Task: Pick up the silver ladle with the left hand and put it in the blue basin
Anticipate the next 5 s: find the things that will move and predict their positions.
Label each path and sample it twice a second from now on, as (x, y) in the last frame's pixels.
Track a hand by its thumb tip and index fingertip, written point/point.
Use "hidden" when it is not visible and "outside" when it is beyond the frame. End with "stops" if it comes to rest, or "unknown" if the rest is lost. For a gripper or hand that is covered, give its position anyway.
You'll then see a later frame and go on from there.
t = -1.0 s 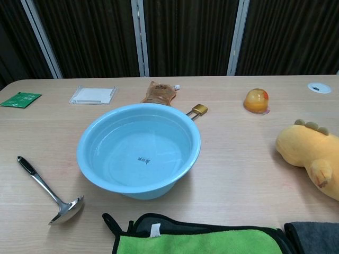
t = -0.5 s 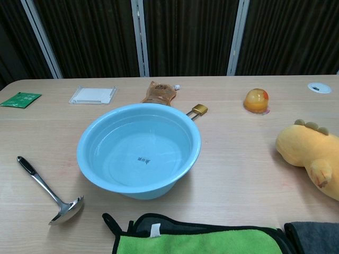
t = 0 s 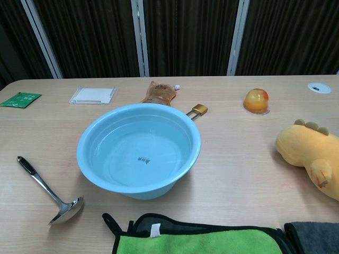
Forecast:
silver ladle with black handle: (53, 194) (53, 194) (53, 194) (53, 194) (54, 192) (55, 188) (53, 194) (55, 199) (68, 194) (78, 155) (100, 149)
left robot hand: outside (1, 164)/(9, 152) (16, 177)/(25, 162) (30, 182)/(39, 168) (36, 181)/(40, 174) (28, 181)/(30, 176) (9, 183)/(8, 178) (2, 182)/(2, 175) (11, 172)/(12, 166) (30, 138)/(30, 132) (64, 135)/(64, 130)

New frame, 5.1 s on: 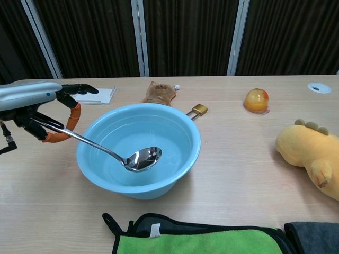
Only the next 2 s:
silver ladle with black handle: (103, 148) (115, 156) (112, 156) (101, 150) (98, 135)
left robot hand: (69, 135)/(68, 130) (81, 143)/(80, 138) (78, 145)/(78, 140) (67, 138)/(66, 133) (62, 122)/(61, 116)

